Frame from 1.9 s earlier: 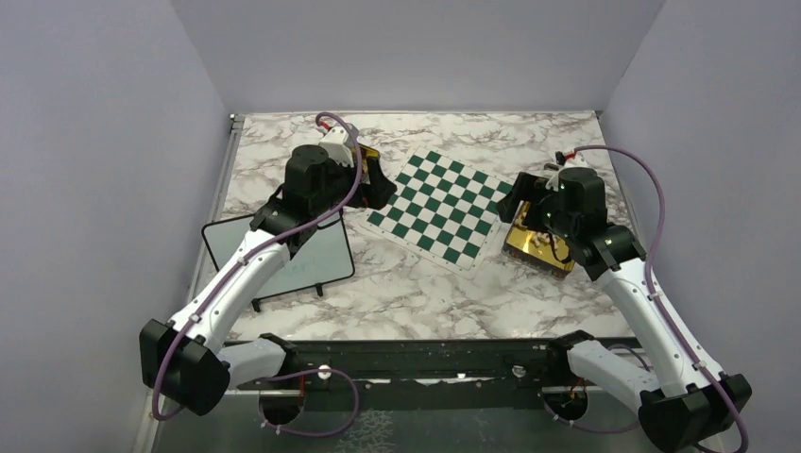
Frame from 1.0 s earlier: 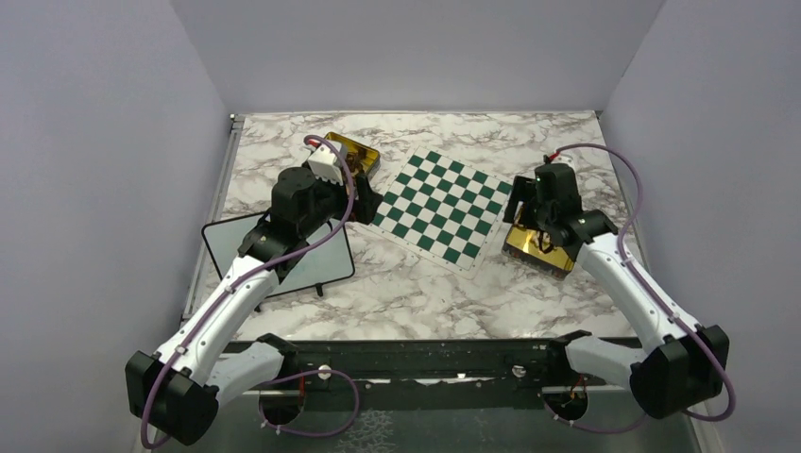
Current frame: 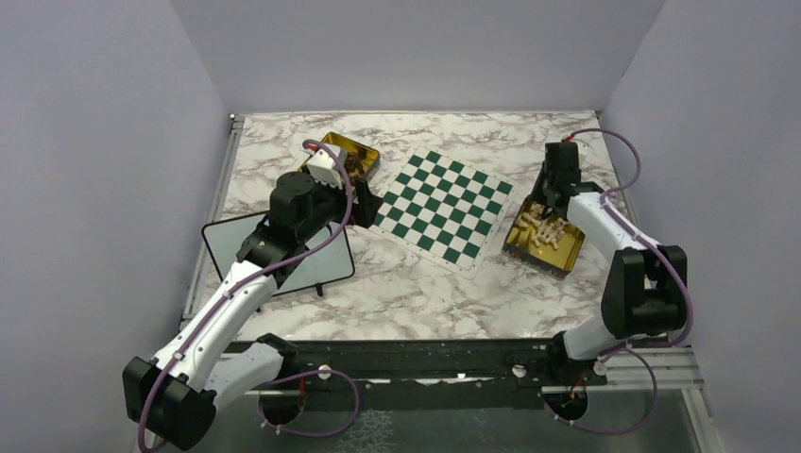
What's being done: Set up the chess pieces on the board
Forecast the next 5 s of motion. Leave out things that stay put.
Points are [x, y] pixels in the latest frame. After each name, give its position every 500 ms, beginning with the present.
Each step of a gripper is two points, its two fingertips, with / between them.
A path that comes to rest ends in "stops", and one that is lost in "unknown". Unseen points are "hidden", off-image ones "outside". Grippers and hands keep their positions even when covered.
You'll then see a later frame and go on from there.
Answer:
light wooden chess piece: [532, 214] [532, 214] [532, 214] [532, 214] [531, 193] [511, 171] [482, 167] [473, 170] stops
robot's right gripper: [538, 194]/[549, 198] [535, 202]/[545, 205] [534, 203]/[544, 206] [536, 205]/[541, 207] [545, 194]/[549, 195] [514, 153]/[519, 154] [479, 160]/[483, 161] [473, 162]/[477, 163] stops

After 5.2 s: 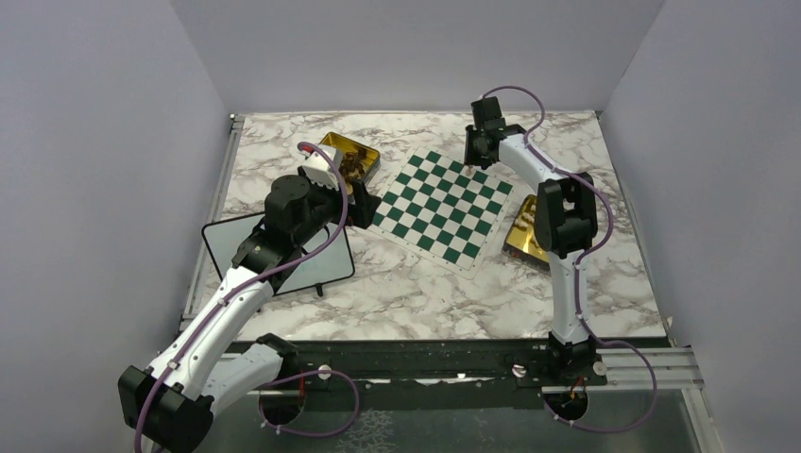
robot's right gripper: [467, 164]/[474, 164] [462, 166]/[480, 168] [481, 169]/[493, 170] [531, 193]/[540, 196] [546, 201]/[553, 204] [549, 202]/[555, 205] [547, 207]/[553, 211] [546, 206]/[553, 210] [546, 212]/[553, 215] [547, 211]/[553, 214] [550, 207]/[553, 208]

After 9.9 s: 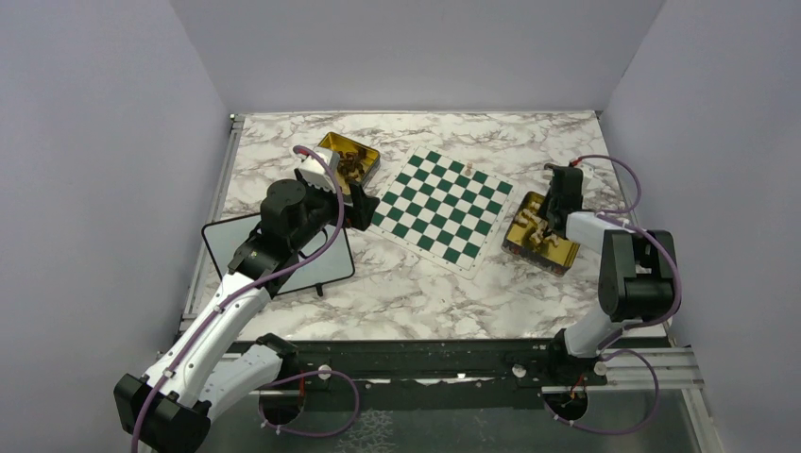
light wooden chess piece: [546, 231] [546, 231] [546, 227] [543, 208] [532, 191] hidden hidden hidden hidden hidden hidden
robot's right gripper: [548, 208]/[556, 212] [548, 208]/[555, 211] [551, 207]/[555, 208] [555, 193]/[559, 194] [524, 171]/[527, 172] [501, 176]/[505, 177] [504, 180]/[508, 181] stops

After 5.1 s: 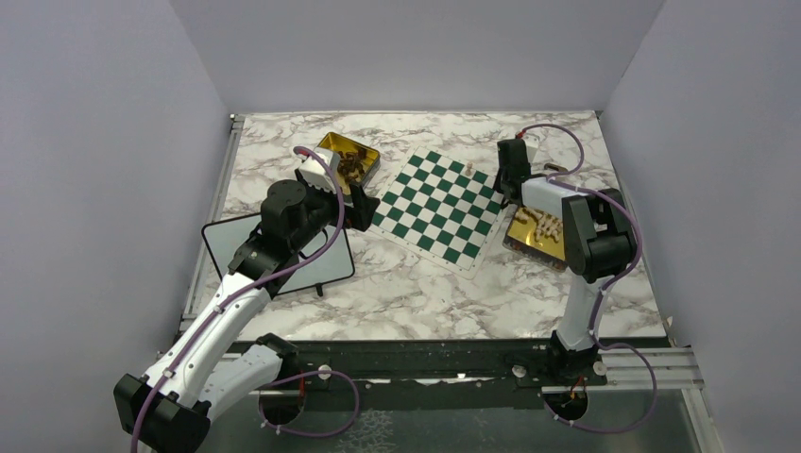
light wooden chess piece: [552, 230] [552, 230] [552, 230] [552, 230] [552, 230] [552, 230] [553, 229] [556, 222] [550, 210] [530, 189] hidden
robot's right gripper: [503, 183]/[511, 186] [502, 177]/[516, 181] [524, 172]/[533, 175] [557, 206]/[566, 211] [561, 212]/[569, 216] [560, 217]/[568, 222] [561, 222]/[567, 226] [563, 223]/[566, 225] [571, 193]/[575, 195] [538, 179]/[542, 181] [500, 174]/[504, 175]

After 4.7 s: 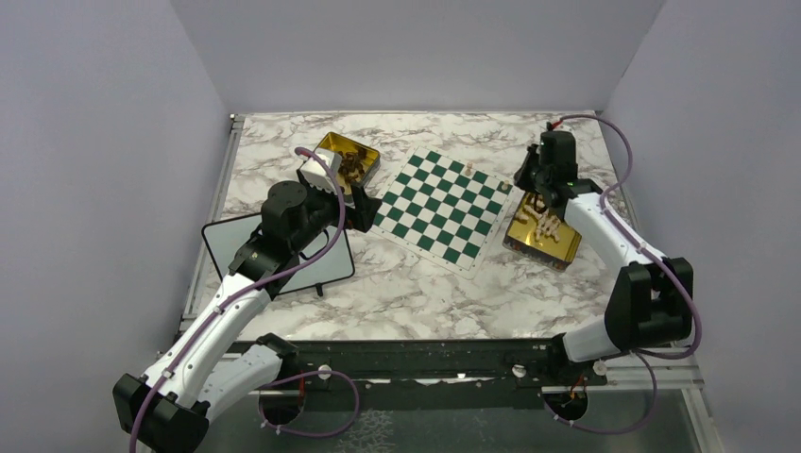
light wooden chess piece: [514, 184] hidden hidden hidden hidden hidden hidden hidden [499, 195] stops
robot's right gripper: [518, 176]/[521, 177] [500, 174]/[504, 175] [497, 180]/[501, 182] [499, 189]/[504, 191] [499, 191]/[504, 193] [500, 192]/[505, 194] [500, 191]/[505, 193] [496, 186]/[507, 189] [518, 170]/[529, 174] [559, 195]/[567, 199] [562, 200]/[569, 204]

